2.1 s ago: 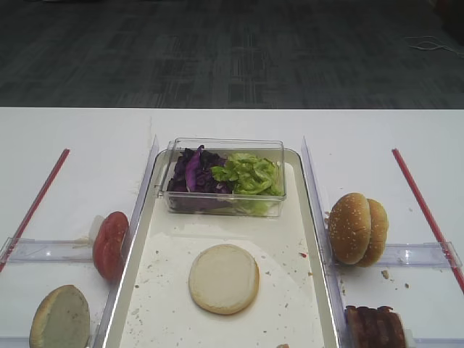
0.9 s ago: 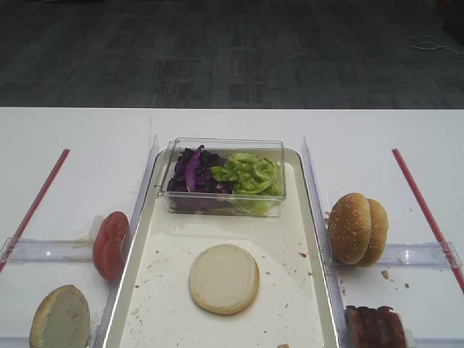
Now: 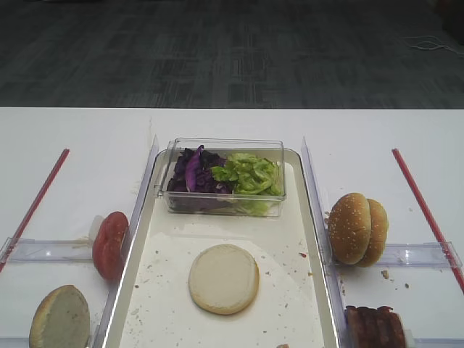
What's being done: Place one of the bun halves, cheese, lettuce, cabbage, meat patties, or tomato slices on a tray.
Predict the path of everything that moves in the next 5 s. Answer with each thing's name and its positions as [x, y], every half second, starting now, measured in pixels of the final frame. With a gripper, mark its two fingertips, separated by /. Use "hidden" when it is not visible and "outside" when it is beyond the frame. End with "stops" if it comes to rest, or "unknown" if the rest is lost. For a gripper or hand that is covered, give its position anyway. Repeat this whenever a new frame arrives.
robot's right gripper: outside outside outside outside outside [436, 150]/outside [422, 142]/[456, 145] [324, 157]/[355, 153] [239, 174]/[268, 164] [235, 162]/[263, 151] [245, 186]/[265, 176]

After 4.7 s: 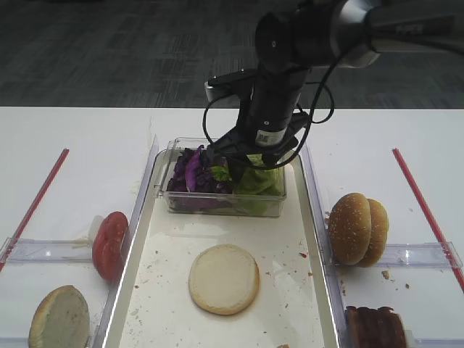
green lettuce leaf: [249, 174] [249, 175] [246, 167] [232, 117] [228, 107] [245, 118] [283, 162] [284, 190] [266, 213] [246, 238] [236, 259]
robot's right gripper: [238, 175]/[264, 164] [250, 183]/[261, 178] [251, 166]/[253, 165] [238, 104]/[241, 104] [237, 99]/[240, 98] [243, 97]/[245, 96] [290, 158]/[293, 157] [299, 187]/[302, 186] [254, 218]/[257, 217] [244, 230]/[247, 228] [246, 255]/[248, 254]

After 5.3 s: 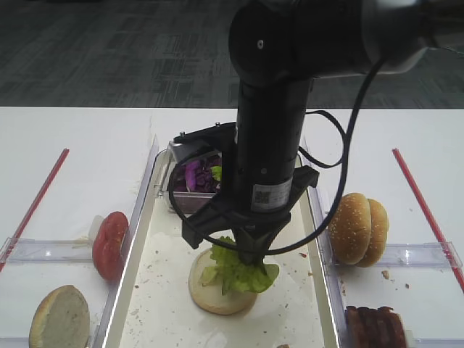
green lettuce leaf: [239, 268] [235, 268] [223, 257] [220, 271] [219, 275] stops
robot's right gripper: [247, 263]/[250, 261] [242, 261]/[244, 259] [230, 249]/[233, 247] [229, 273]/[231, 271] [227, 269]/[231, 266] [216, 273]/[238, 257] [208, 279]/[248, 250] [192, 202]/[238, 174] [312, 138]/[358, 124] [435, 113]/outside [443, 139]/outside

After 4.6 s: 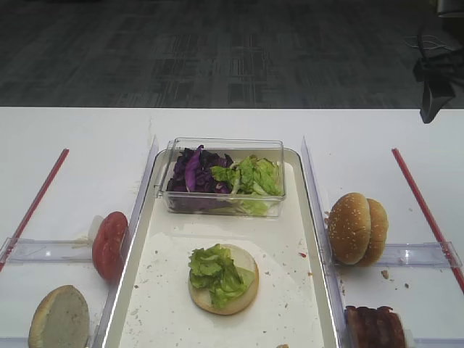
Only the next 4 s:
robot's right gripper: [437, 114]/outside [450, 149]/outside outside outside stops

